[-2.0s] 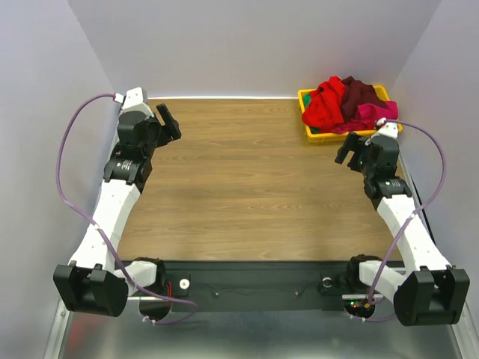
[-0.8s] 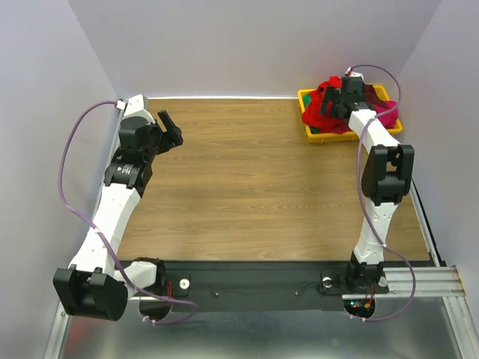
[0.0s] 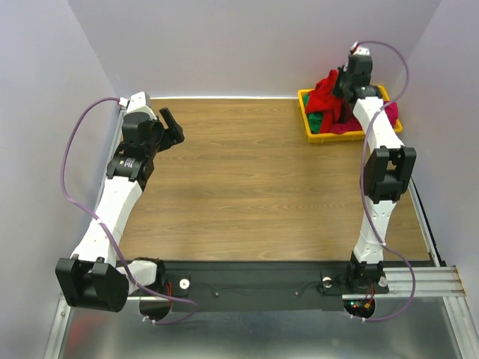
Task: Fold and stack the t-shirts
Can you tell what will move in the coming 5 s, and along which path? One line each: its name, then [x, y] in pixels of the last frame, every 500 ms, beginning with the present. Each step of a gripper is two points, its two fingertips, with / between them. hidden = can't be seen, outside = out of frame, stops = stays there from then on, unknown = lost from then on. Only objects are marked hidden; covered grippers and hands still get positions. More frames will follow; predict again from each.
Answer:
red t-shirt: [325, 99] [338, 72] [331, 52] [284, 114] [269, 169] [269, 169] [269, 169] [269, 168] [268, 166] [258, 165] [250, 162]
robot's left gripper: [160, 135]/[180, 128] [158, 139]/[178, 132] [160, 138]/[180, 131] [161, 138]/[181, 132] [187, 144]/[207, 142] [221, 182]/[236, 182] [228, 186]/[239, 186] [230, 190]/[237, 190] [235, 189]/[235, 189] [212, 155]/[212, 155] [191, 127]/[191, 127]
robot's right gripper: [339, 88]/[339, 88] [356, 30]/[356, 30] [348, 7]/[348, 7] [309, 20]/[309, 20] [307, 145]/[329, 151] [302, 153]/[324, 156] [272, 182]/[290, 178] [267, 194]/[282, 189] [271, 195]/[276, 193] [291, 165]/[291, 165] [327, 173]/[327, 173]

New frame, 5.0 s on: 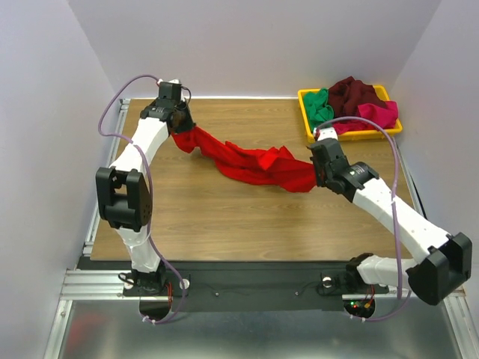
red t-shirt: [250, 162] [253, 149] [257, 133] [259, 138] [238, 146] [227, 159] [222, 164] [222, 164] [222, 162] stops
robot's left gripper: [191, 127]/[191, 127] [167, 119]/[167, 119] [154, 112]/[154, 112] [165, 122]/[165, 122] [162, 142]/[162, 142] [167, 141]/[167, 141] [169, 135]/[169, 135] [168, 135]/[168, 135] [169, 130]/[169, 130] [172, 128]/[172, 128] [174, 125]/[174, 125]
robot's right gripper: [327, 173]/[327, 173] [356, 145]/[356, 145] [402, 87]/[402, 87] [372, 63]/[372, 63] [268, 55]/[290, 59] [260, 141]/[279, 138] [252, 192]/[262, 187] [248, 206]/[256, 200] [243, 198]/[251, 192] [241, 191]/[245, 188] [247, 187]/[247, 187]

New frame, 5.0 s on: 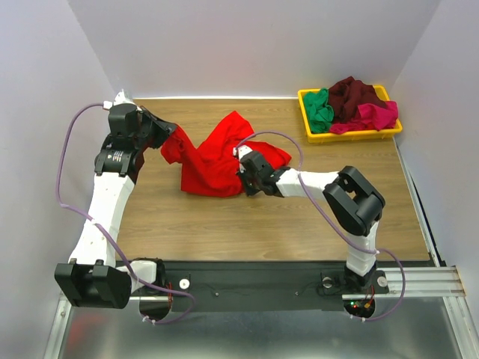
red t-shirt: [222, 159] [244, 161] [253, 165] [257, 166] [259, 167] [259, 167] [259, 167] [259, 167] [259, 167] [259, 166] [255, 163]
robot's left gripper: [174, 125]/[174, 125] [182, 143]/[182, 143] [183, 153]/[183, 153] [178, 163]/[190, 153] [188, 176]/[202, 167] [192, 184]/[205, 177] [197, 181]/[205, 177] [202, 179]/[202, 179] [203, 176]/[203, 176] [204, 172]/[204, 172] [202, 149]/[202, 149]
robot's right gripper: [247, 187]/[247, 187] [292, 183]/[292, 183] [312, 179]/[312, 179] [310, 183]/[318, 183] [302, 182]/[320, 183] [305, 190]/[323, 192] [309, 192]/[325, 194] [309, 192]/[323, 194] [306, 188]/[319, 189] [310, 185]/[310, 185] [326, 160]/[326, 160]

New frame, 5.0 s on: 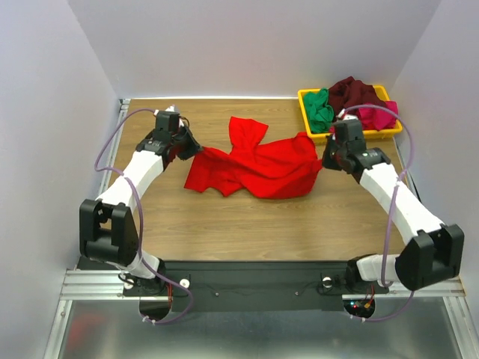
red t-shirt: [255, 163] [250, 156] [251, 157] [251, 158] [252, 158] [253, 158] [254, 158] [249, 155] [241, 133] [242, 107] [234, 131]
robot's left gripper: [202, 149]/[202, 149] [191, 128]/[196, 125] [171, 152]/[186, 142] [176, 167]/[189, 161] [187, 180]/[198, 175] [188, 183]/[197, 179] [192, 178]/[192, 178] [178, 136]/[178, 136] [153, 78]/[153, 78] [114, 37]/[114, 37] [141, 7]/[141, 7]
robot's right gripper: [326, 160]/[326, 160] [330, 157]/[330, 157] [331, 163]/[331, 163] [327, 164]/[327, 164] [326, 164]/[326, 164] [327, 166]/[327, 166] [328, 166]/[328, 166] [332, 147]/[332, 147] [349, 90]/[349, 90] [387, 55]/[387, 55] [373, 51]/[373, 51]

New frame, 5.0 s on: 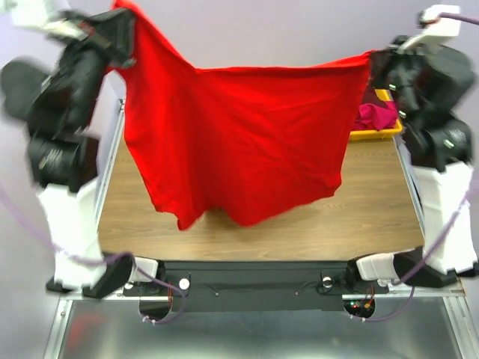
red t-shirt: [234, 131] [260, 127] [258, 132] [256, 136] [262, 171] [250, 185] [250, 185] [250, 185] [250, 184] [252, 174] [253, 170]
robot's left gripper: [134, 7]/[134, 7] [180, 23]/[180, 23] outside [111, 27]/[111, 27] [169, 36]/[169, 36] [198, 92]/[219, 92] [187, 113]/[210, 108] [188, 160]/[207, 153] [188, 163]/[207, 155] [189, 140]/[207, 134] [176, 118]/[196, 110]
robot's right gripper: [379, 49]/[379, 49] [343, 45]/[343, 45] [389, 21]/[389, 21] [424, 33]/[424, 33] [381, 61]/[381, 61] [323, 122]/[341, 124] [312, 131]/[332, 133] [300, 163]/[317, 166] [297, 178]/[315, 182] [302, 161]/[320, 166] [303, 143]/[320, 147]

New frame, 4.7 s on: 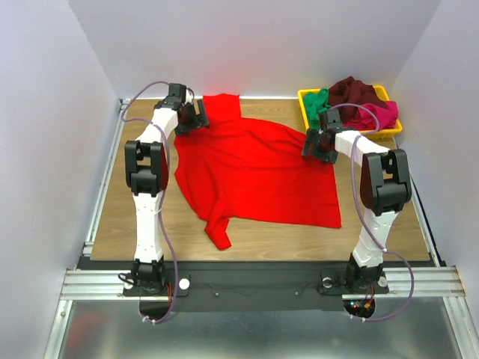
red t-shirt: [253, 170] [253, 170] [253, 170] [253, 170] [253, 170] [253, 169] [253, 169] [251, 170] [250, 171] [249, 167] [248, 159]
robot's left gripper: [190, 134]/[208, 128] [165, 137]/[186, 127] [184, 189]/[204, 179] [192, 205]/[208, 198] [192, 215]/[205, 210] [200, 212]/[200, 212] [196, 189]/[196, 189] [181, 187]/[181, 187] [179, 185]/[179, 185] [173, 181]/[173, 181] [188, 151]/[188, 151]
robot's right gripper: [305, 157]/[323, 161] [304, 137]/[322, 141] [303, 160]/[321, 165] [304, 164]/[321, 169] [304, 166]/[322, 171] [306, 176]/[324, 181] [307, 178]/[324, 183] [308, 181]/[326, 186] [311, 193]/[329, 198] [317, 188]/[335, 192] [315, 177]/[333, 181]

